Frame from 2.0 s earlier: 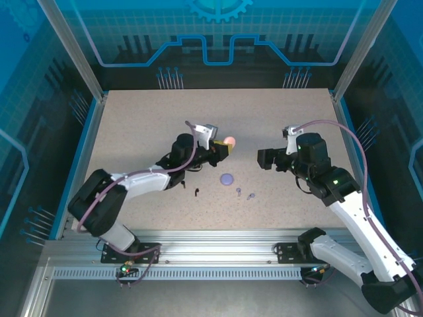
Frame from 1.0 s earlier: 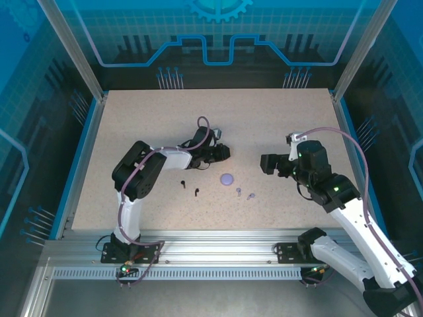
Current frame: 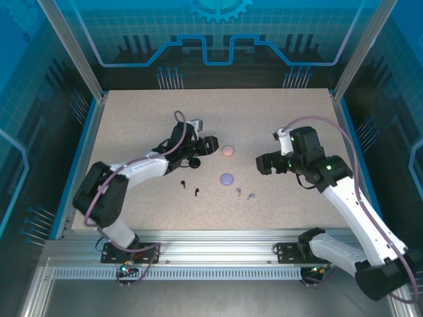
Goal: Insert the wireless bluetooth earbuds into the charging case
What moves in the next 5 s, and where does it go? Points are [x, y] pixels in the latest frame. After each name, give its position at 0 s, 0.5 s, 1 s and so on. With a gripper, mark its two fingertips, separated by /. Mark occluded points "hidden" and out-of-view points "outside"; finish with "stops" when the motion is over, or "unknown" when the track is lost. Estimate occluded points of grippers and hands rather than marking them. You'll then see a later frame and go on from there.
purple charging case: [227, 179] [227, 179] [227, 179] [227, 179] [226, 179] [225, 180] [224, 180] [228, 174] [233, 169] stops
robot's left gripper: [205, 145]/[216, 143] [172, 139]/[191, 140] [146, 147]/[170, 146] [143, 150]/[168, 147] [143, 150]/[168, 147] [144, 150]/[168, 148] [144, 150]/[168, 148] [158, 157]/[180, 155] [187, 161]/[200, 158] [214, 163]/[222, 163] [221, 166]/[229, 166]
robot's right gripper: [260, 161]/[284, 154] [242, 168]/[263, 158] [225, 177]/[245, 168] [223, 183]/[238, 177] [219, 183]/[233, 178] [215, 183]/[229, 178] [218, 183]/[228, 179] [225, 180]/[234, 175] [233, 173]/[240, 165] [229, 173]/[235, 163] [229, 173]/[234, 163]

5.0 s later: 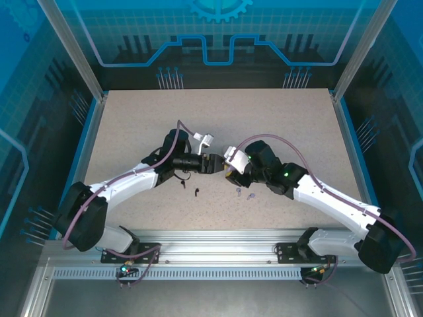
purple charging case: [233, 168] [233, 168] [233, 168] [233, 168] [226, 162] [222, 158] [222, 158] [223, 159] [224, 160] stops
robot's left gripper: [221, 166]/[229, 166] [225, 170]/[232, 169] [229, 171]/[232, 171] [230, 170]/[232, 171] [221, 159]/[222, 161] [217, 156]/[219, 159] [219, 159]/[220, 162] [220, 159]/[222, 166] [222, 162]/[222, 165] stops
robot's right gripper: [229, 173]/[234, 163] [228, 174]/[233, 164] [227, 174]/[232, 164] [227, 177]/[238, 158] [238, 177]/[249, 157] [227, 173]/[228, 156] [224, 167]/[224, 159] [224, 166]/[224, 162] [225, 169]/[225, 162] [231, 170]/[230, 157] [228, 167]/[228, 162]

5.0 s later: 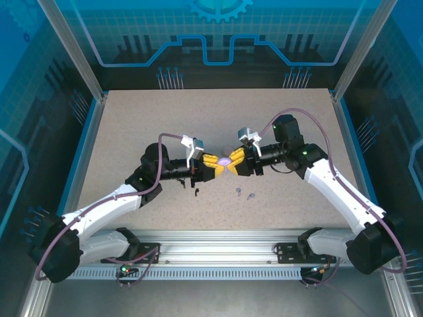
purple charging case: [225, 163] [223, 163] [223, 163] [222, 164] [223, 163] [223, 164] [224, 163] [224, 163] [224, 162] [219, 163] [216, 163]
robot's right gripper: [228, 167]/[228, 162] [228, 167]/[228, 163] [228, 167]/[228, 163] [227, 168]/[227, 163] [229, 170]/[229, 158] [225, 172]/[226, 157] [224, 165]/[227, 151] [226, 161]/[229, 147] [230, 156]/[234, 142] [247, 156]/[259, 151] [256, 194]/[268, 196]

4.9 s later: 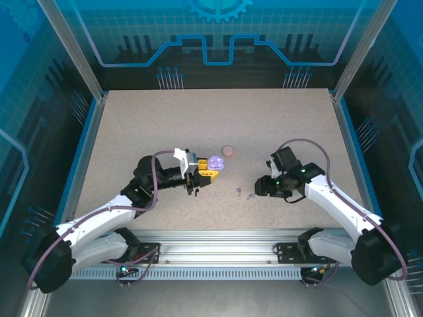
purple charging case: [216, 163] [215, 163] [215, 163] [215, 163] [215, 163] [213, 164] [212, 164] [218, 163] [225, 162] [227, 160] [229, 159]
robot's left gripper: [217, 167]/[218, 172] [217, 167]/[218, 172] [216, 167]/[218, 172] [216, 167]/[217, 172] [216, 167]/[217, 171] [214, 167]/[215, 172] [214, 167]/[215, 172] [218, 166]/[219, 170] [226, 164]/[228, 168] [230, 161]/[232, 165] [232, 161]/[234, 165]
robot's right gripper: [258, 191]/[270, 192] [248, 196]/[260, 197] [247, 197]/[257, 198] [246, 196]/[254, 196] [246, 195]/[253, 195] [248, 196]/[252, 196] [246, 192]/[250, 192] [252, 166]/[256, 166] [251, 151]/[254, 150] [242, 152]/[245, 152] [238, 153]/[242, 153]

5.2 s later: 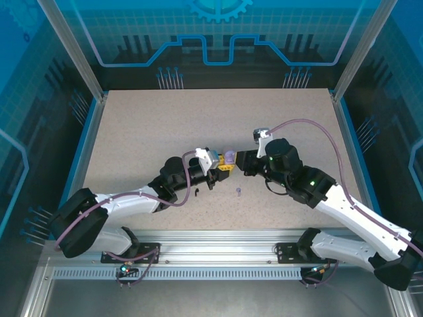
purple charging case: [229, 158] [229, 158] [229, 158] [229, 159] [230, 158] [229, 158] [230, 158] [230, 157] [226, 155] [216, 153] [214, 154]
purple earbud: hidden hidden hidden hidden hidden [232, 160] hidden hidden [230, 157] [221, 155] [218, 156]
robot's left gripper: [232, 161]/[234, 165] [232, 161]/[234, 165] [232, 162]/[234, 166] [232, 162]/[234, 166] [232, 161]/[234, 166] [231, 161]/[234, 165] [231, 160]/[234, 165] [231, 160]/[234, 164] [228, 157]/[230, 162] [216, 157]/[219, 161] [214, 157]/[217, 161]
robot's right gripper: [237, 154]/[241, 154] [237, 153]/[240, 152] [235, 153]/[239, 153] [235, 154]/[239, 154] [232, 158]/[242, 156] [236, 155]/[252, 150] [227, 163]/[241, 157] [226, 162]/[239, 157] [241, 159]/[256, 156] [247, 175]/[260, 174] [238, 187]/[248, 186]

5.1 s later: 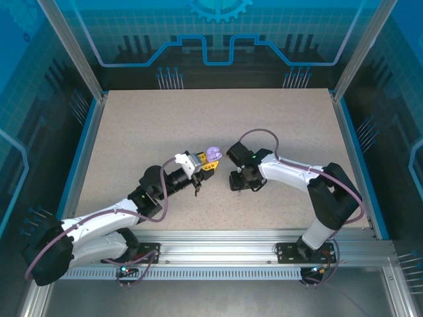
purple charging case: [213, 154] [213, 155] [213, 155] [213, 155] [213, 155] [216, 157] [222, 158] [227, 160] stops
purple earbud: [218, 156] [217, 157] [217, 157] [217, 157] [218, 157] [220, 158] [226, 161] [230, 162] hidden hidden hidden
robot's left gripper: [214, 157]/[217, 161] [213, 158]/[216, 162] [213, 158]/[216, 162] [214, 158]/[217, 162] [214, 158]/[217, 163] [215, 159]/[218, 163] [222, 162]/[225, 165] [230, 164]/[232, 168] stops
robot's right gripper: [235, 187]/[246, 185] [233, 189]/[242, 188] [235, 191]/[243, 189] [235, 191]/[240, 190] [237, 191]/[241, 190] [240, 186]/[244, 186] [244, 163]/[248, 162] [230, 161]/[233, 159] [226, 159]/[230, 156] stops

